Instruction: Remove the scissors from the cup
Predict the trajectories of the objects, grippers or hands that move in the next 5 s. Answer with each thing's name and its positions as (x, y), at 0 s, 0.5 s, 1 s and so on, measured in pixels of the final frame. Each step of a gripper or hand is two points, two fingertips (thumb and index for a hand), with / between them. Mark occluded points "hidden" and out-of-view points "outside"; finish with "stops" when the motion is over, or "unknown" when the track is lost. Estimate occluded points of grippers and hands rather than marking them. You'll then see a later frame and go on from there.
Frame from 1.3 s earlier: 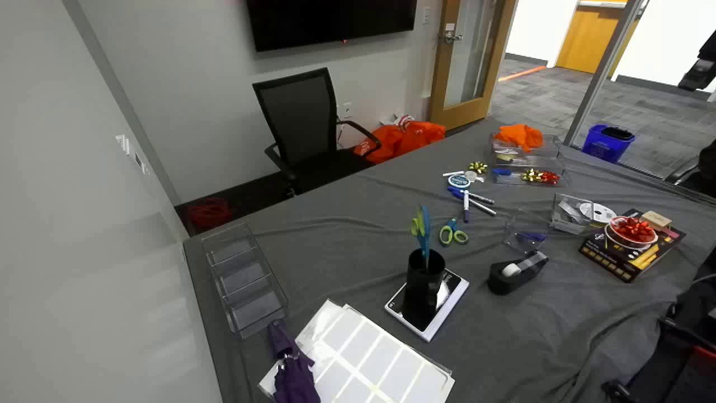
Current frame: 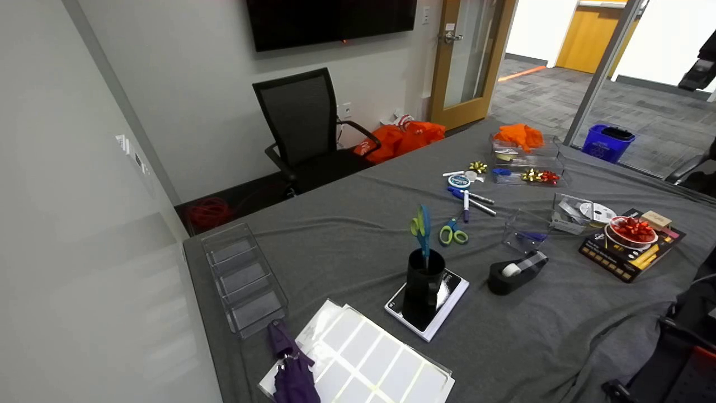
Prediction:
gripper: (696, 88)/(686, 89) (690, 92)/(678, 94) (626, 122)/(603, 122) (549, 154)/(515, 153) (502, 171)/(466, 172) (479, 178)/(444, 180) (477, 181)/(441, 183) (461, 219)/(423, 223) (445, 230)/(411, 235) (440, 230)/(407, 237) (439, 234)/(406, 242)

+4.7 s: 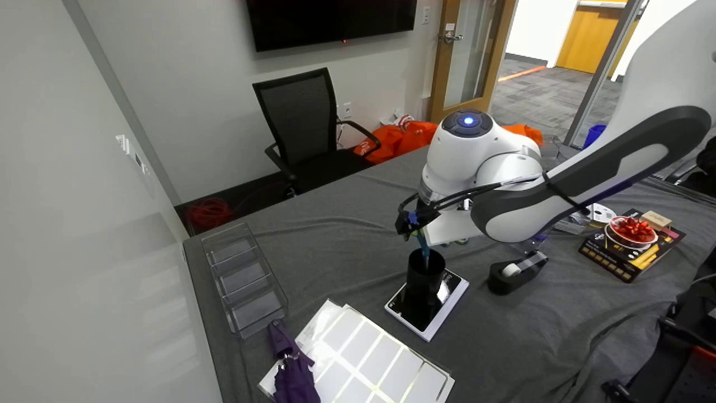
blue and green scissors: (424, 244) (424, 246) (425, 249) (427, 242) (428, 235) (429, 227) (415, 202) (401, 180) (393, 200) (388, 207) (384, 213)
human hand: outside outside outside outside outside outside outside (701, 135)/(686, 148) (675, 149)/(666, 162) outside outside
gripper: (439, 231)/(406, 237) (438, 235)/(406, 243) (429, 241)/(412, 245) (420, 244)/(416, 245) (419, 239)/(415, 240) (426, 225)/(421, 225) (419, 200)/(414, 200) (403, 182)/(399, 180) (399, 199)/(396, 197) (397, 204)/(392, 200) (398, 202)/(381, 190)

